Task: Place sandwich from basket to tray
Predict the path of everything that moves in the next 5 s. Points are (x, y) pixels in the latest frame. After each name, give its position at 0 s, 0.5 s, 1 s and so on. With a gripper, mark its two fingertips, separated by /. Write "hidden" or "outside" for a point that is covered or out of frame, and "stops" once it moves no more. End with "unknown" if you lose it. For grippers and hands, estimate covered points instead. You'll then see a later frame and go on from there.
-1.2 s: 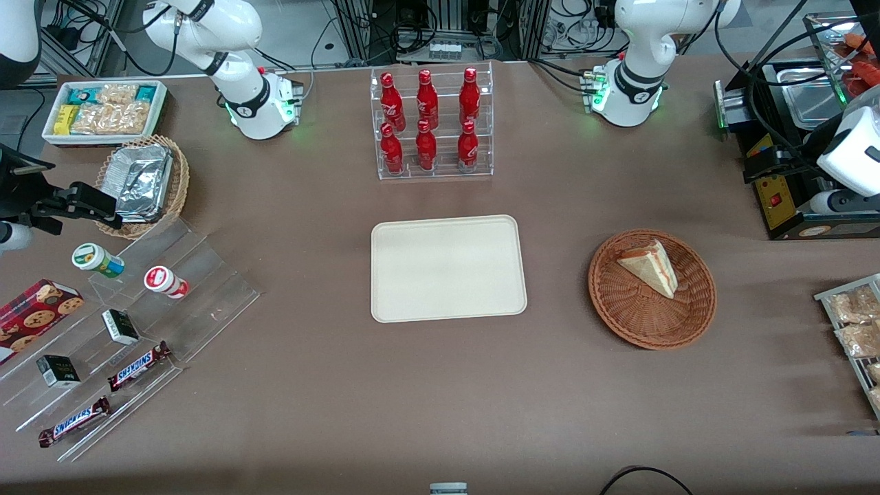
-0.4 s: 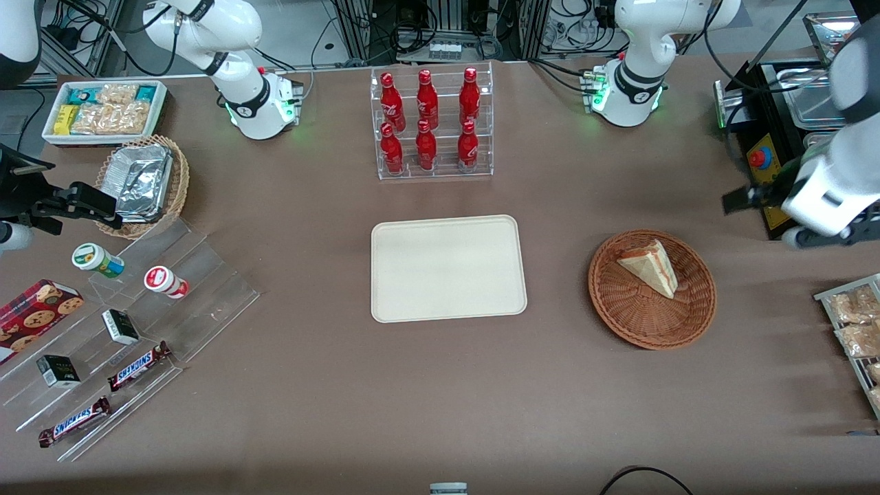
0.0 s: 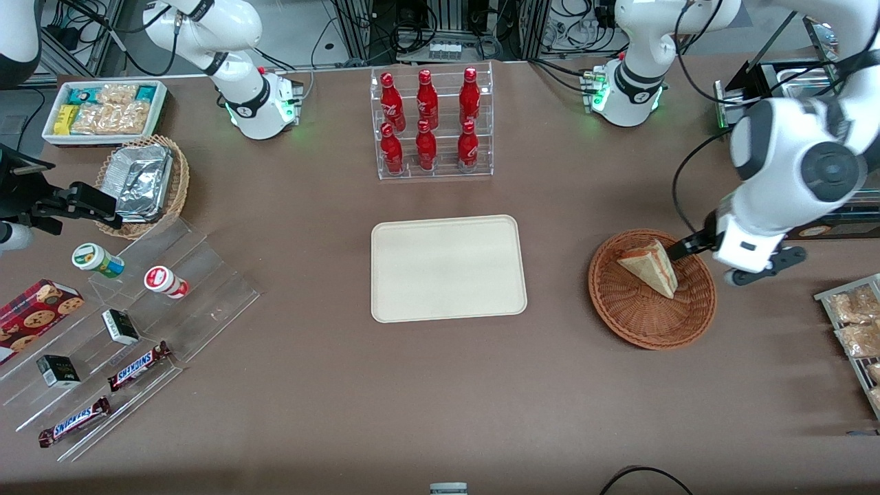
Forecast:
triangular sandwich: (652, 267) (652, 267) (652, 267) (652, 267) (654, 264) (649, 250) (569, 231) (490, 245) (446, 257) stops
gripper: (677, 254)/(717, 238) (649, 263)/(678, 239) (641, 259)/(666, 237) (637, 265)/(660, 243) (651, 265)/(660, 255) (659, 237)/(665, 232) (561, 208)/(569, 206) (475, 231)/(482, 229) (443, 241)/(449, 240) (441, 249)/(447, 248) (432, 250)/(456, 248)

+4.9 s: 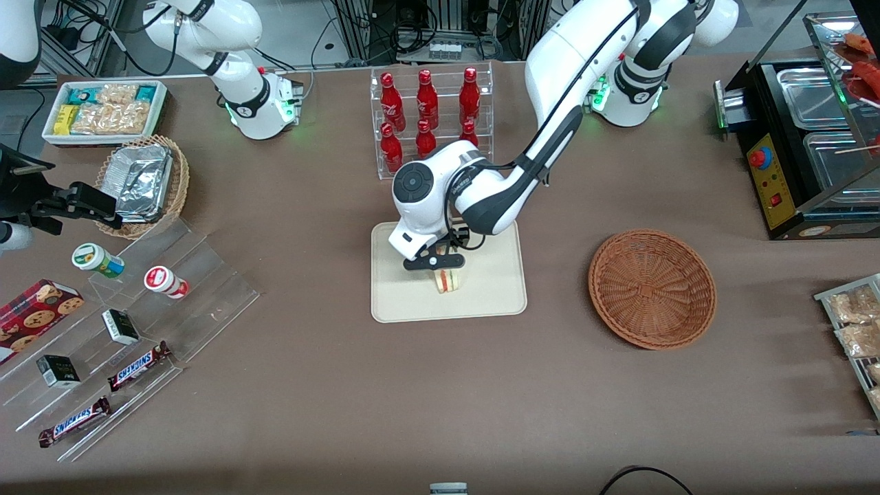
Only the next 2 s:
gripper: (432, 250)/(454, 248) (465, 238)/(507, 227) (594, 218)/(647, 203) (714, 170)/(776, 168) (764, 149)/(827, 149)

